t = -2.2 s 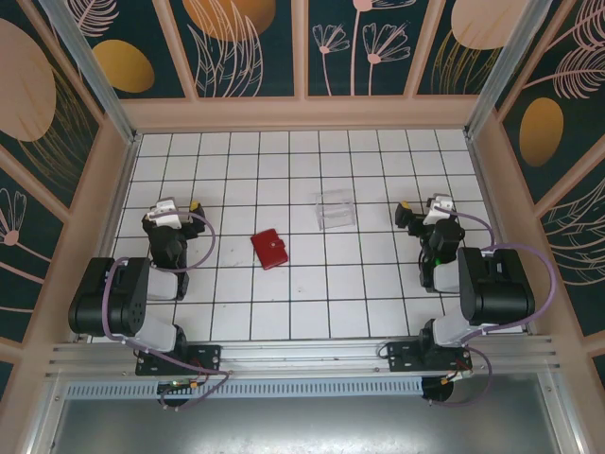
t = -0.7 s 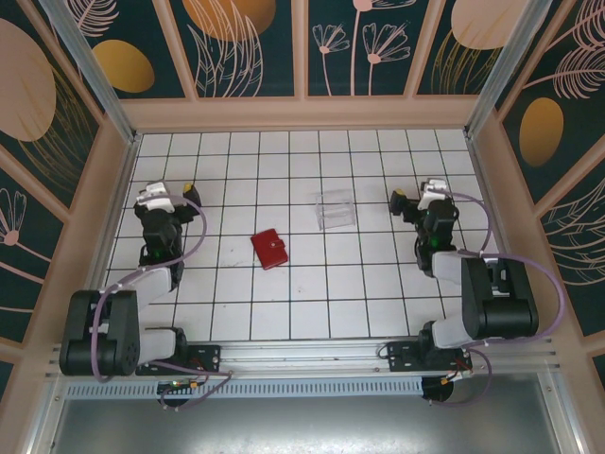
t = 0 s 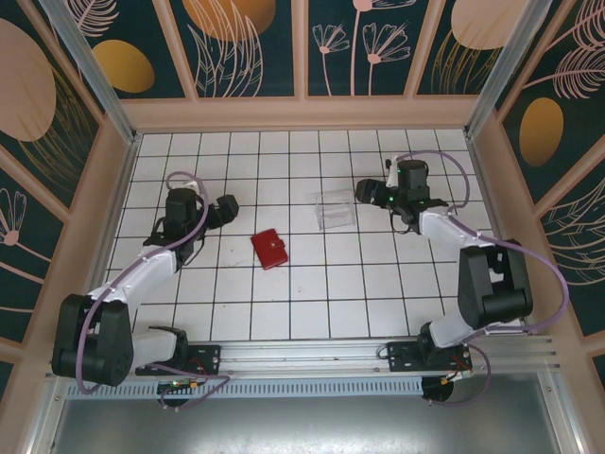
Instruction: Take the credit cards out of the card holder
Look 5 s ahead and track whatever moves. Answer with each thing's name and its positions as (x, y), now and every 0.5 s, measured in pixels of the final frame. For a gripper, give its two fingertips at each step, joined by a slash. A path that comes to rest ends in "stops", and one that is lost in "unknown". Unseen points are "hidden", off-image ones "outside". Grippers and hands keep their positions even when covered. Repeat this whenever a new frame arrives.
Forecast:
red card holder: (269, 249) (269, 249) (269, 249) (272, 251) (284, 266) (291, 276) stops
clear plastic tray: (336, 209) (328, 209) (322, 209) stops
robot's left gripper: (205, 210)/(231, 201) (224, 230)/(250, 221) (233, 232)/(259, 225) (258, 232)/(281, 231) (281, 250)/(298, 255) (269, 241)/(288, 243) (239, 254)/(260, 249) (225, 227)/(248, 223) (222, 226)/(244, 223) (226, 226)/(248, 222) (236, 233)/(254, 229)
robot's right gripper: (361, 188)/(383, 192) (335, 206)/(355, 210) (323, 210)/(343, 213) (330, 207)/(352, 210) (329, 209)/(352, 211) (312, 236)/(329, 222) (306, 261)/(305, 245) (294, 271)/(291, 259) (297, 277)/(294, 266) stops

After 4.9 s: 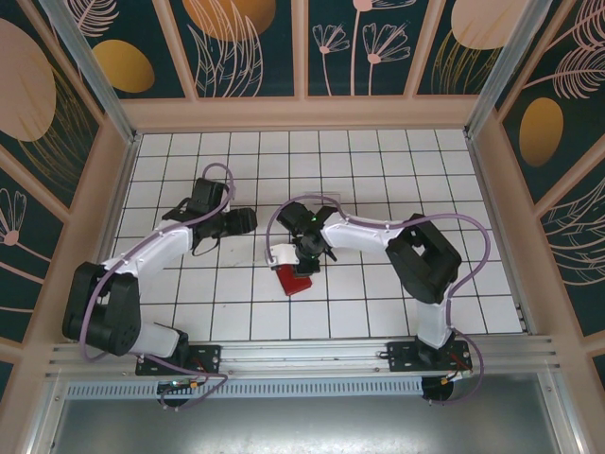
red card holder: (292, 274) (276, 281) (270, 281) (270, 277) (269, 275) (269, 275) (269, 275) (270, 275) (271, 274) stops
robot's left gripper: (232, 225)/(252, 221) (252, 257)/(257, 254) (269, 270)/(271, 269) (271, 267)/(272, 267) (263, 257)/(266, 256) (232, 246)/(240, 243) (217, 239)/(228, 235) (217, 241)/(229, 237) (219, 242)/(231, 238) (235, 247)/(249, 243) (246, 259)/(268, 253)
robot's right gripper: (297, 273)/(296, 269) (281, 278)/(281, 276) (275, 277)/(275, 277) (279, 277)/(281, 270) (286, 251)/(300, 246) (273, 249)/(298, 251) (265, 266)/(290, 267) (274, 274)/(293, 274) (285, 271)/(292, 271) (287, 263)/(287, 263) (282, 258)/(282, 258)

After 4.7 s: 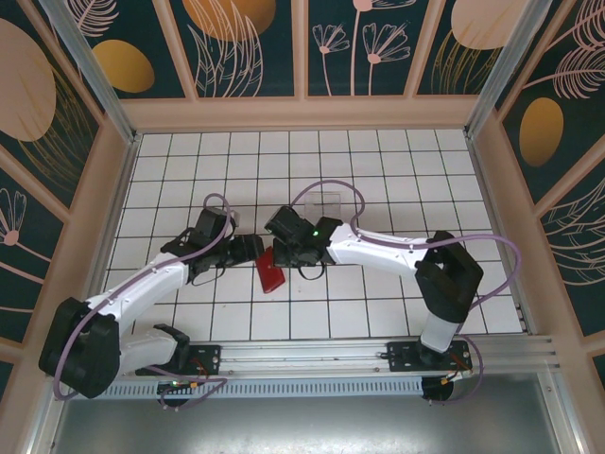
red card holder: (270, 270) (271, 269) (272, 269) (272, 269) (272, 269) (277, 268) (281, 268) (281, 267) (284, 267) (291, 267) (294, 268)
robot's left gripper: (242, 253)/(260, 247) (249, 262)/(271, 256) (249, 264)/(271, 258) (247, 263)/(261, 260) (246, 267)/(258, 264) (244, 268)/(256, 265) (239, 268)/(251, 266) (247, 264)/(259, 262) (254, 266)/(266, 264) (262, 268)/(275, 267) (263, 269)/(275, 268)
robot's right gripper: (283, 258)/(284, 258) (282, 259)/(282, 259) (285, 260)/(285, 260) (289, 261)/(290, 261) (298, 260)/(298, 260) (294, 258)/(295, 258) (283, 253)/(284, 253) (285, 253)/(285, 253) (314, 260)/(314, 260) (330, 267)/(330, 267) (332, 262)/(339, 262)

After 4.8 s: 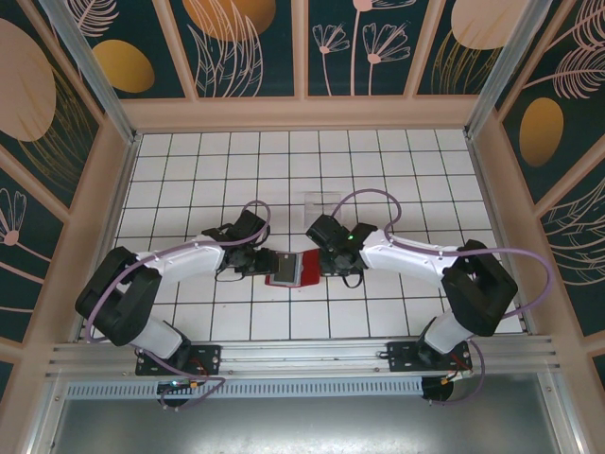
robot's right gripper: (333, 267)/(335, 267) (318, 248)/(325, 248) (305, 267)/(312, 268) (321, 270)/(327, 271) (305, 256)/(310, 257) (298, 261)/(304, 262) (294, 263)/(301, 264) (293, 263)/(300, 265) (294, 263)/(302, 264) stops

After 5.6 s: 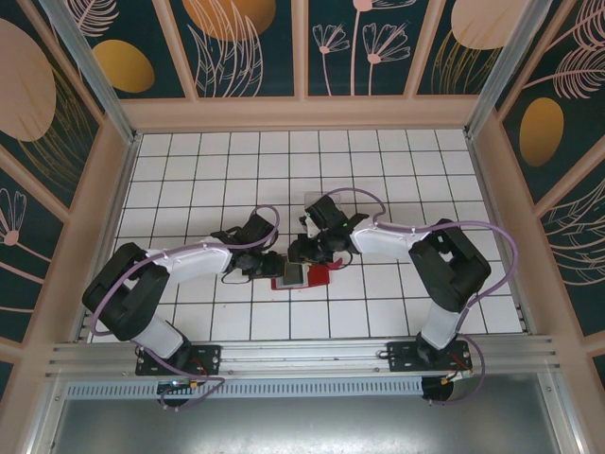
black credit card: (293, 270) (293, 270) (295, 270) (296, 270) (296, 270) (296, 270) (296, 270) (301, 269) (308, 266) (315, 259) (317, 239)
robot's right gripper: (291, 260)/(298, 261) (292, 261)/(300, 262) (295, 265)/(303, 266) (296, 262)/(305, 262) (301, 267)/(309, 268) (301, 268)/(306, 269) (303, 268)/(304, 269) (309, 268)/(310, 269) (317, 266)/(318, 266) (319, 257)/(320, 257) (324, 231)/(324, 231)

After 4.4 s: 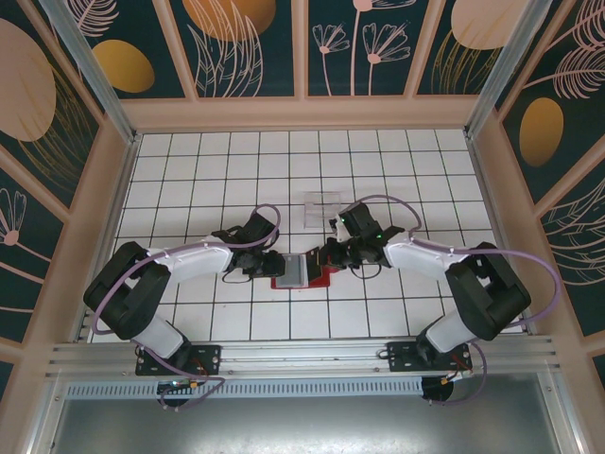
black credit card: (314, 264) (317, 245) (319, 225) (322, 210) (323, 209) (323, 210) (322, 215) (321, 219) (321, 219) (321, 219) hidden
robot's right gripper: (319, 262)/(320, 262) (322, 238)/(322, 238) (330, 222)/(330, 221) (327, 206)/(327, 206) (326, 201)/(326, 200) (326, 206)/(326, 206) (324, 212)/(324, 212) (324, 216)/(324, 213) (326, 211)/(326, 205) (324, 198)/(326, 189) (310, 216)/(315, 209)

